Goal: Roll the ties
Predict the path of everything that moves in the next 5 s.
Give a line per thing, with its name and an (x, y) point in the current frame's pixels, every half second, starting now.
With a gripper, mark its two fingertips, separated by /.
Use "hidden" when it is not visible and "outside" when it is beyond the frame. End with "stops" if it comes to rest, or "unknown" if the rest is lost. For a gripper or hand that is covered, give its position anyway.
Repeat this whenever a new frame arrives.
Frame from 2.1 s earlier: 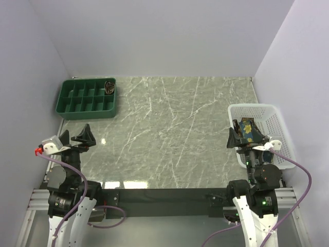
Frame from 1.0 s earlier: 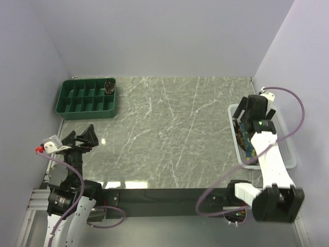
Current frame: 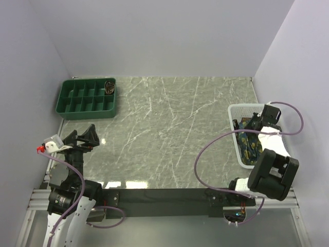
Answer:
blue and yellow floral tie: (250, 141) (250, 113) (220, 106) (191, 118) (179, 124) (173, 128) (173, 128) (173, 127) (174, 123) (179, 115) (180, 118)
robot's left gripper: (76, 130)/(92, 124) (76, 130)/(92, 124) (76, 130)/(92, 124) (76, 130)/(92, 124) (100, 124)/(116, 120) (139, 131)/(154, 129) (150, 130)/(161, 129) (156, 131)/(156, 131) (157, 117)/(157, 117) (163, 99)/(167, 99) (147, 93)/(162, 92)
robot's right gripper: (244, 130)/(245, 130) (261, 100)/(261, 100) (211, 79)/(211, 79) (158, 135)/(165, 130) (171, 132)/(182, 128) (184, 136)/(194, 134) (181, 131)/(189, 129) (179, 128)/(185, 127) (192, 138)/(192, 138) (180, 159)/(187, 158) (194, 143)/(205, 144)

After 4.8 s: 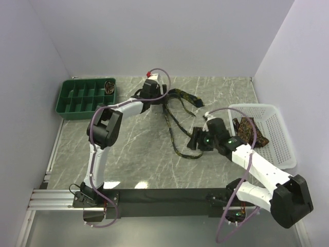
blue and yellow floral tie: (180, 118) (180, 118) (171, 116) (170, 117) (169, 117) (166, 113) (164, 111) (163, 110) (162, 109) (161, 108) (157, 107)
robot's left gripper: (155, 99)/(168, 99) (133, 90)/(149, 88) (121, 126)/(136, 123) (132, 150)/(147, 149) (138, 154)/(154, 155) (139, 154)/(155, 157) (135, 155)/(153, 158) (135, 157)/(152, 160) (141, 159)/(147, 160) (151, 151)/(151, 151) (139, 150)/(139, 150)
robot's right gripper: (187, 146)/(198, 147) (196, 149)/(202, 149) (157, 161)/(160, 161) (152, 143)/(162, 143) (177, 153)/(180, 153) (153, 145)/(156, 145) (154, 143)/(160, 143) (161, 138)/(170, 139) (167, 139)/(175, 140) (172, 135)/(180, 137) (171, 135)/(178, 136)

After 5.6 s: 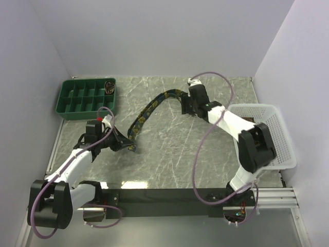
blue and yellow floral tie: (153, 105) (152, 105) (152, 105) (157, 107) (163, 109) (159, 108) (154, 110) stops
robot's left gripper: (133, 143)/(133, 143) (129, 143)/(129, 143) (129, 144)/(129, 144) (138, 150)/(138, 150) (141, 147)/(141, 147) (129, 137)/(129, 137) (112, 136)/(118, 127) (104, 142)/(115, 131) (105, 143)/(114, 133) (110, 137)/(111, 135) (110, 119)/(126, 114)
robot's right gripper: (183, 109)/(193, 108) (181, 110)/(189, 104) (189, 108)/(189, 108) (199, 90)/(199, 90) (195, 95)/(203, 92) (196, 97)/(206, 96) (189, 109)/(198, 109) (184, 120)/(194, 119) (180, 125)/(189, 124) (182, 127)/(191, 125) (185, 127)/(194, 124)

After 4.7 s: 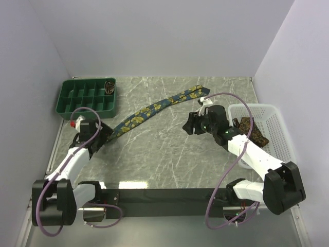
blue and yellow floral tie: (155, 109) (155, 109) (155, 109) (154, 106) (159, 109) (171, 122) (178, 130) (178, 130) (176, 129) (173, 127) (171, 125)
robot's left gripper: (102, 143)/(112, 130) (127, 113)/(144, 116) (139, 107)/(152, 115) (143, 107)/(152, 112) (146, 108)/(152, 110) (170, 129)/(177, 130) (150, 137)/(166, 136) (137, 157)/(150, 153) (134, 160)/(145, 154) (127, 154)/(137, 147) (126, 160)/(136, 152)
robot's right gripper: (183, 127)/(192, 125) (186, 127)/(195, 125) (187, 131)/(196, 129) (186, 133)/(195, 131) (185, 135)/(194, 132) (188, 134)/(197, 132) (192, 122)/(198, 122) (174, 135)/(177, 135) (166, 152)/(168, 151) (154, 144)/(155, 144) (155, 126)/(159, 126)

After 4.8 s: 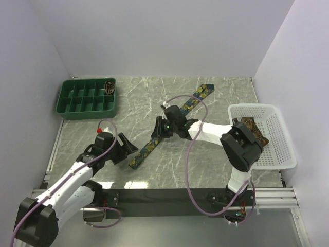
robot's left gripper: (127, 157)/(137, 149) (127, 161)/(137, 153) (130, 164)/(136, 159) (129, 160)/(130, 159) (116, 155)/(126, 147) (103, 135)/(119, 128) (101, 134)/(117, 127) stops
robot's right gripper: (152, 136)/(155, 136) (185, 100)/(190, 101) (193, 95)/(197, 97) (194, 103)/(197, 106) (199, 99)/(205, 104) (207, 96)/(210, 100) (206, 95)/(208, 98) (206, 94)/(208, 97) (206, 94)/(207, 97) (207, 97)/(207, 97) (210, 99)/(210, 99)

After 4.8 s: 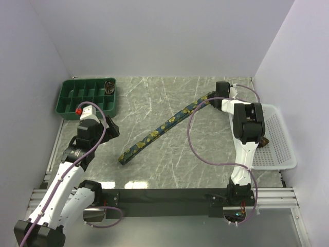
blue and yellow floral tie: (167, 126) (168, 125) (169, 125) (169, 125) (169, 125) (172, 122) stops
robot's left gripper: (101, 133)/(117, 127) (101, 133)/(117, 127) (101, 135)/(118, 128) (111, 148)/(124, 140) (116, 161)/(126, 152) (125, 157)/(128, 154) (125, 154)/(132, 147) (126, 155)/(129, 152) (127, 155)/(128, 155) stops
robot's right gripper: (209, 98)/(209, 98) (211, 99)/(211, 99) (211, 100)/(212, 101) (197, 96)/(202, 100) (156, 126)/(160, 126) (157, 127)/(161, 127) (149, 130)/(153, 130) (135, 137)/(139, 137) (138, 146)/(141, 146) (141, 145)/(141, 145) (137, 142)/(137, 142)

